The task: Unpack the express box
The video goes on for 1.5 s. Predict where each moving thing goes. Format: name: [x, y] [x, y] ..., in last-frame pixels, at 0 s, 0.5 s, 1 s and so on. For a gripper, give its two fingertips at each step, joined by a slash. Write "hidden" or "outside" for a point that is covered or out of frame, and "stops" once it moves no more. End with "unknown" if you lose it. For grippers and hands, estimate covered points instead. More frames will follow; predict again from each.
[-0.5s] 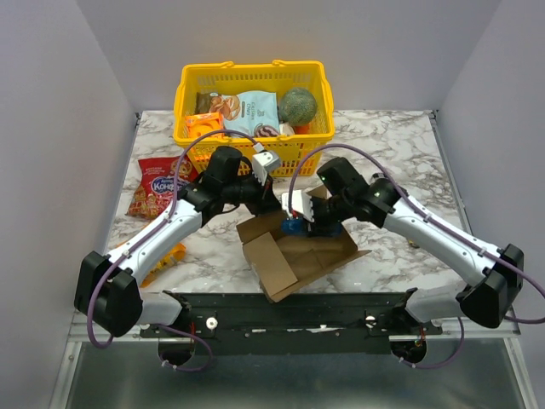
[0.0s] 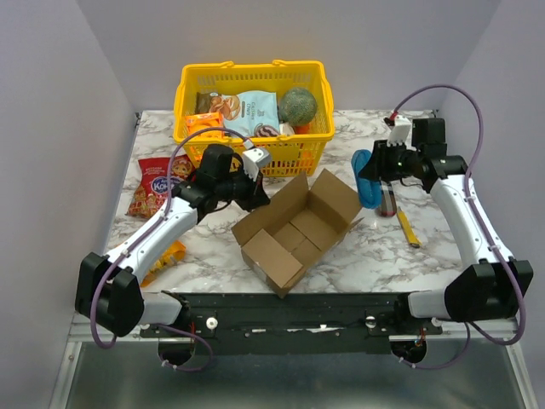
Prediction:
open brown cardboard box: [296, 232] [274, 226] stops
blue oblong case: [366, 179] [363, 196] [360, 201] [359, 200]
robot's left gripper: [270, 200]/[270, 200] [249, 191]/[249, 191] [244, 181]/[257, 189] [240, 148]/[260, 166]
robot's right gripper: [360, 174]/[369, 173] [361, 185]/[370, 186] [360, 171]/[386, 169] [378, 172]/[407, 173]

